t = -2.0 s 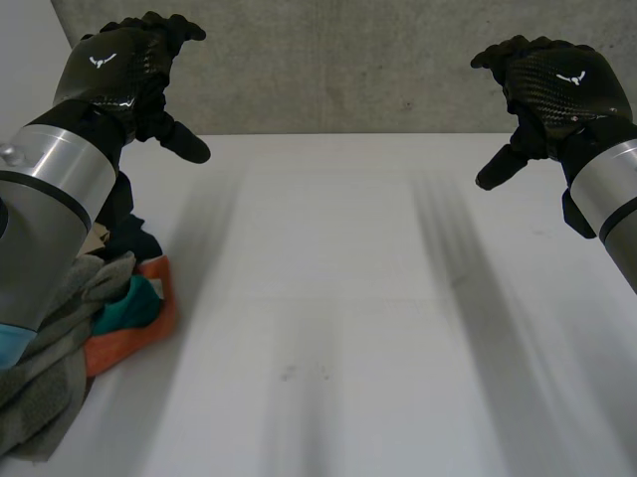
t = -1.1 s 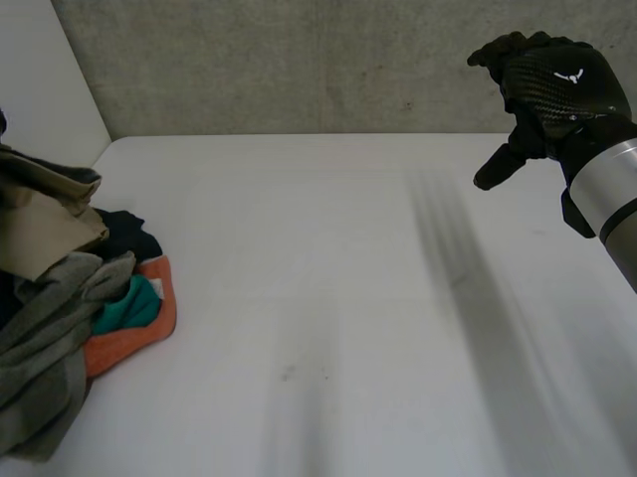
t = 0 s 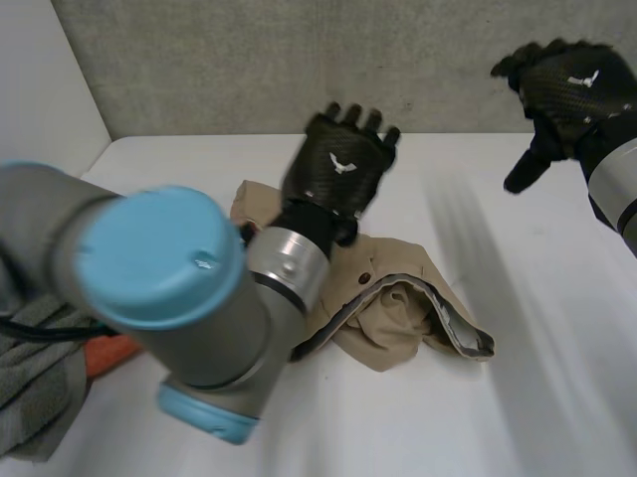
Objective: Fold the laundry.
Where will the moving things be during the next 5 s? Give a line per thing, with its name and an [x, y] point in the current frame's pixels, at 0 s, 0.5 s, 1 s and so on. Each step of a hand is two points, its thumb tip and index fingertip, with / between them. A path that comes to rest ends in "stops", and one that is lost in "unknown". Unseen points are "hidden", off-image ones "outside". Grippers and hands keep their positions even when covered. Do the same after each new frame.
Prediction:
tan shorts: [343, 278] [343, 278] [356, 285] [388, 268] [395, 258] [388, 252] [380, 237] [373, 209] [365, 181] [351, 157] [344, 164]
left robot hand: [345, 240]/[394, 132] [226, 254]/[269, 181] [228, 248]/[275, 185] [219, 243]/[264, 173] [218, 242]/[259, 167] [221, 243]/[259, 166] [222, 215]/[254, 145] [221, 144]/[243, 92] [220, 73]/[232, 40] [219, 72]/[225, 49] [232, 142]/[239, 120]
right robot hand: [511, 187]/[494, 72] [448, 326]/[428, 237] [474, 298]/[459, 273] [489, 224]/[468, 167] [472, 216]/[452, 158] [433, 254]/[420, 215] [419, 250]/[408, 221] [441, 184]/[429, 153] [463, 117]/[449, 85] [464, 100]/[449, 69] [451, 150]/[437, 122]

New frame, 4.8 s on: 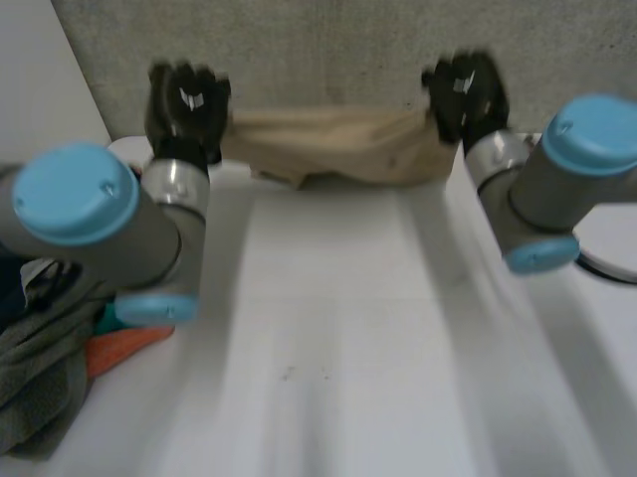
tan shorts: [336, 147] [355, 189] [373, 230] [386, 266] [384, 268] [384, 267] [398, 278] [356, 276] [358, 276] [355, 277] [351, 278]
left robot hand: [219, 134]/[226, 111] [250, 154]/[258, 133] [282, 175]/[289, 155] [307, 197]/[318, 170] [293, 223]/[320, 144] [286, 243]/[315, 155] [273, 240]/[299, 143] [217, 191]/[231, 90] [325, 274]/[358, 196] [326, 273]/[374, 190] [326, 271]/[390, 184]
right robot hand: [446, 134]/[431, 104] [459, 175]/[445, 147] [473, 216]/[459, 190] [486, 241]/[473, 205] [504, 310]/[484, 242] [516, 308]/[502, 272] [483, 243]/[460, 214] [328, 272]/[272, 200] [408, 277]/[384, 205] [401, 296]/[382, 225] [393, 315]/[381, 246]

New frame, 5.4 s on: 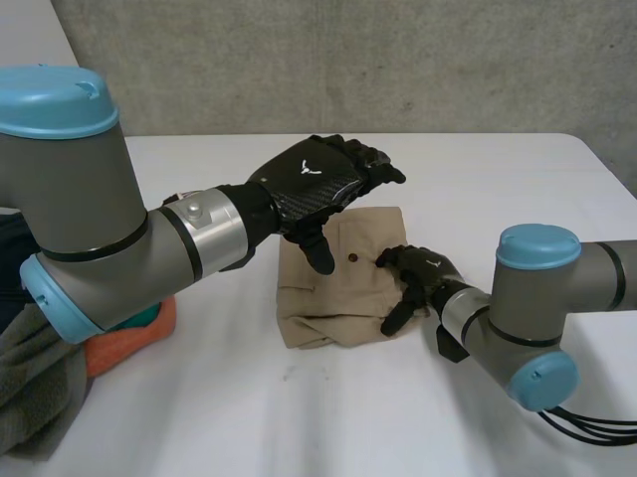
tan shorts: [348, 278] [444, 225] [575, 191] [580, 196] [585, 202] stops
dark navy shorts: [62, 243] [62, 243] [62, 243] [62, 243] [62, 243] [98, 212] [326, 129] [374, 218] [373, 255] [202, 136] [291, 260]
left robot hand: [326, 269]/[402, 179] [326, 263]/[402, 172] [333, 255]/[405, 165] [214, 217]/[260, 125] [96, 179]/[114, 85] outside [304, 124]/[318, 94] [285, 232]/[304, 171] [253, 237]/[268, 182] [263, 76]/[272, 50] [407, 253]/[455, 183]
right robot hand: [387, 330]/[379, 262] [490, 227]/[485, 201] [619, 201]/[626, 174] [556, 206]/[549, 149] [494, 212]/[473, 123] [484, 296]/[442, 216] [509, 282]/[473, 200] [535, 267]/[500, 177] [545, 266]/[510, 174] [529, 278]/[495, 190] [554, 269]/[526, 179]

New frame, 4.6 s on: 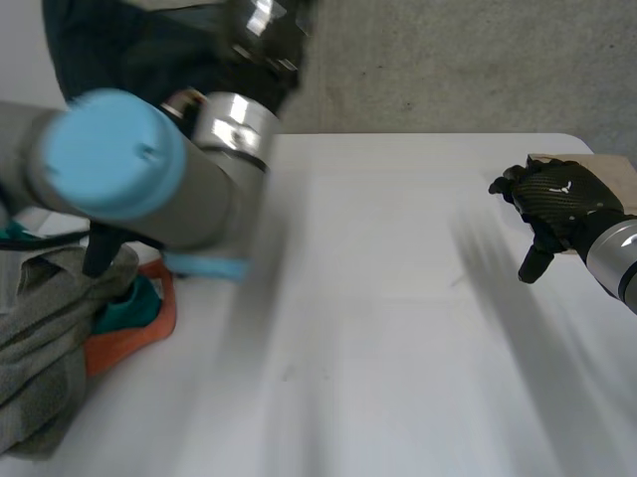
dark navy shorts: [139, 89] [328, 303] [328, 303] [326, 303] [332, 293] [339, 290] [343, 288] [314, 139] [338, 238] [340, 254] [342, 249]
left robot hand: [284, 40]/[294, 10] [438, 306]/[496, 227] [241, 353]/[268, 274] [221, 346]/[240, 287] [207, 301]/[226, 220] [214, 363]/[232, 270] [229, 358]/[242, 333] outside [247, 89]/[257, 0] [209, 213]/[227, 132] [215, 242]/[232, 184]
right robot hand: [526, 277]/[492, 190] [561, 266]/[535, 177] [458, 289]/[437, 246] [428, 278]/[408, 252] [463, 226]/[448, 209] [494, 206]/[481, 192] [503, 213]/[491, 199] [612, 8]/[603, 0] [470, 145]/[465, 60] [487, 243]/[455, 167] [473, 265]/[445, 208]

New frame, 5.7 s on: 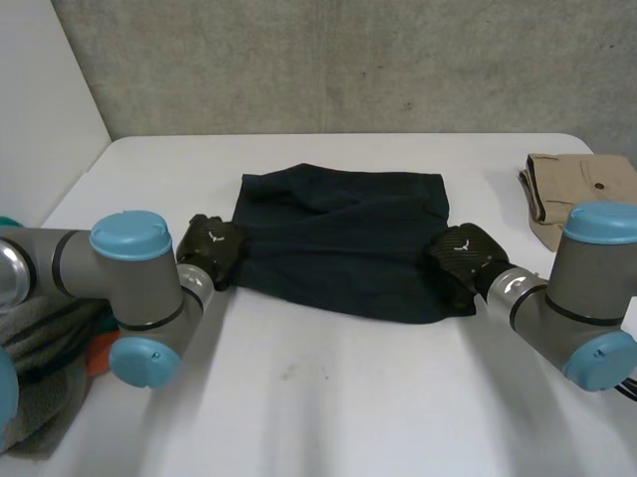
dark navy shorts: [343, 242] [349, 242] [339, 236] [338, 249] [344, 227] [353, 60] [335, 206] [324, 305] [320, 334] stops
left robot hand: [224, 283]/[239, 256] [211, 263]/[231, 221] [217, 225]/[232, 202] [199, 294]/[219, 265] [211, 229]/[228, 202] outside [191, 343]/[211, 303] [187, 331]/[219, 252] [204, 304]/[239, 220] [237, 273]/[262, 223] [216, 289]/[236, 240]
right robot hand: [453, 296]/[430, 266] [472, 300]/[442, 247] [440, 313]/[421, 273] [467, 280]/[449, 247] [488, 185]/[471, 158] outside [468, 313]/[442, 283] [479, 353]/[450, 324] [484, 380]/[454, 352] [482, 380]/[451, 352] [481, 376]/[450, 346]

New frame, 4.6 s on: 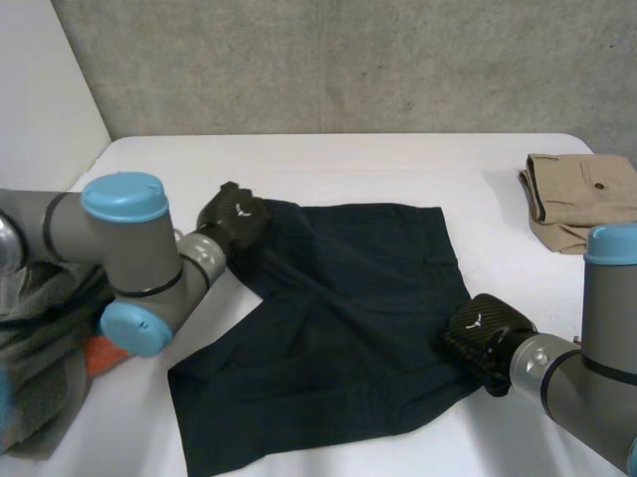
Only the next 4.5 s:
dark navy shorts: [320, 335] [319, 333] [326, 337] [336, 342] [343, 339] [343, 306] [343, 273] [340, 261] [408, 276] [343, 281]
left robot hand: [244, 266]/[267, 224] [209, 294]/[228, 244] [207, 354]/[225, 307] [212, 421]/[231, 379] [218, 457]/[237, 416] [224, 366]/[246, 308] [230, 275]/[254, 200] [239, 260]/[266, 175] [229, 255]/[249, 157] [202, 231]/[215, 129]
right robot hand: [482, 380]/[451, 352] [481, 375]/[449, 345] [492, 382]/[461, 350] [506, 390]/[475, 358] [514, 388]/[484, 352] [496, 343]/[468, 294] [479, 298]/[452, 237] [460, 286]/[446, 264] [538, 248]/[519, 227] [289, 293]/[257, 250]

